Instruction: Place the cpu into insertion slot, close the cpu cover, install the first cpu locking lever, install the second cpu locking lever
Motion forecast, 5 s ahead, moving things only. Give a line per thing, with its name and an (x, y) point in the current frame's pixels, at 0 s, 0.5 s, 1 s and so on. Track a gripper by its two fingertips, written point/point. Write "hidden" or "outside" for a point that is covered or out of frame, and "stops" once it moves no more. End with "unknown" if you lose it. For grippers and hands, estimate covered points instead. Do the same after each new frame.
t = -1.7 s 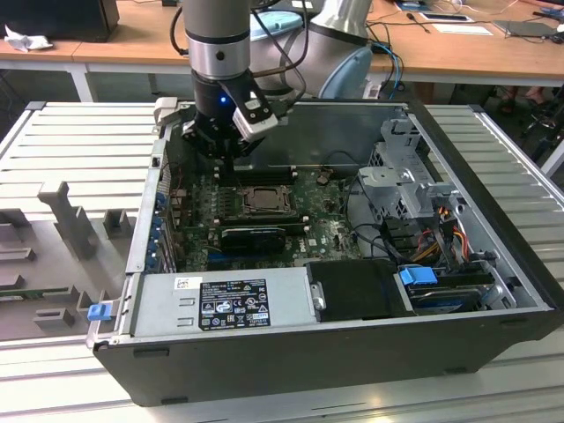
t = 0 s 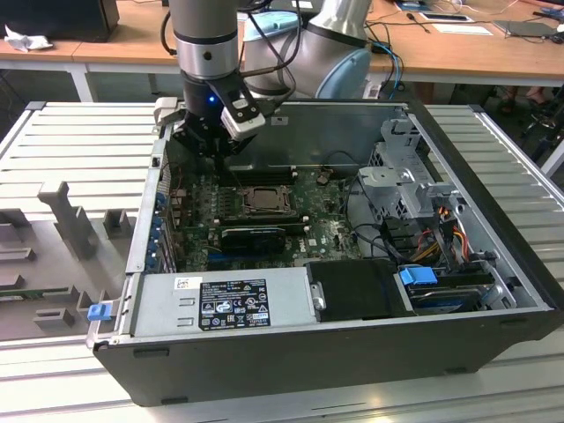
metal CPU locking lever: (235, 177) (238, 176) (240, 175) (242, 174) (245, 174) (248, 174) (251, 175) (254, 175) (257, 176) stops
gripper: (220, 174)/(220, 174) (219, 170)/(218, 170) (224, 168)/(224, 168) (238, 168)/(237, 168) (241, 168)/(241, 168) (244, 168)/(244, 168) (246, 169)/(245, 169) (248, 169)/(248, 169) (250, 169)/(250, 169) (255, 170)/(255, 170) (260, 171)/(259, 171)

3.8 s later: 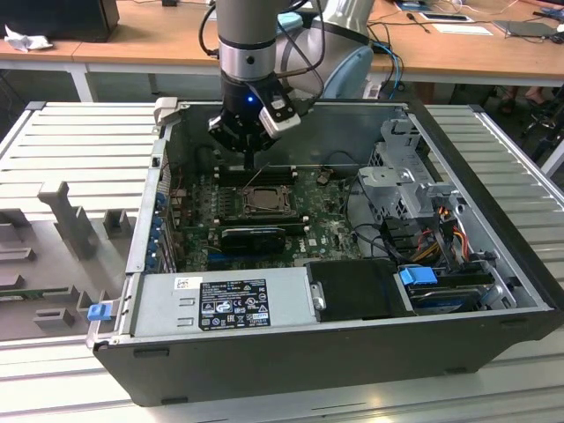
metal CPU locking lever: (256, 175) (258, 177) (259, 178) (260, 179) (261, 180) (262, 182) (263, 184) stops
gripper: (250, 168)/(249, 168) (253, 170)/(253, 170) (258, 171)/(257, 171) (263, 172)/(263, 172) (267, 174)/(266, 174) (270, 177)/(269, 177) (271, 179)/(271, 179) (272, 181)/(272, 181) (273, 184)/(272, 184) stops

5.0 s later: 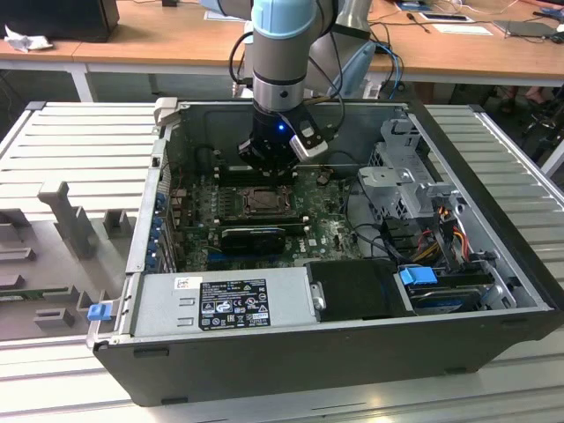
gripper: (273, 186)/(272, 186) (273, 185)/(272, 185) (273, 182)/(273, 182) (273, 183)/(273, 183) (273, 185)/(273, 185) (273, 186)/(273, 186) (273, 186)/(273, 186) (273, 179)/(273, 179) (274, 174)/(274, 174) (271, 172)/(270, 172) (267, 172)/(267, 172)

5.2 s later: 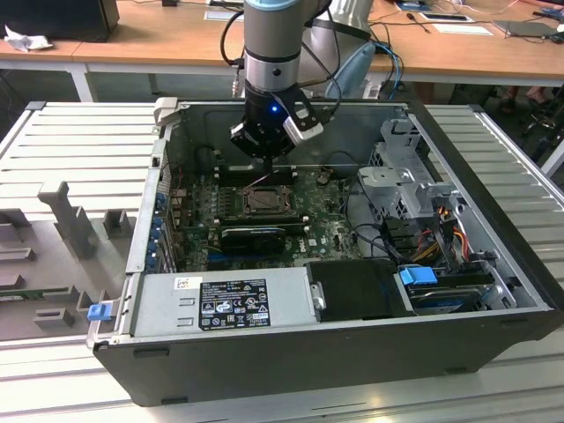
gripper: (267, 173)/(267, 173) (267, 175)/(267, 175) (269, 177)/(269, 177) (272, 180)/(271, 180) (273, 182)/(273, 182) stops

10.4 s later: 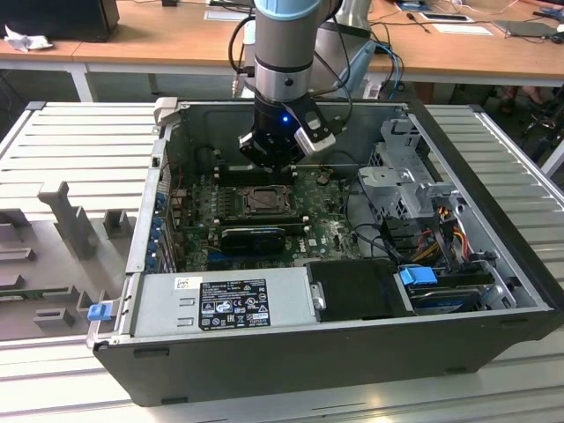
gripper: (275, 182)/(275, 182) (276, 179)/(275, 179) (276, 182)/(276, 182) (277, 181)/(276, 181) (277, 179)/(277, 179) (278, 186)/(277, 186) (276, 194)/(276, 194) (277, 202)/(277, 202) (262, 206)/(262, 206) (257, 210)/(256, 210) (256, 211)/(256, 211)

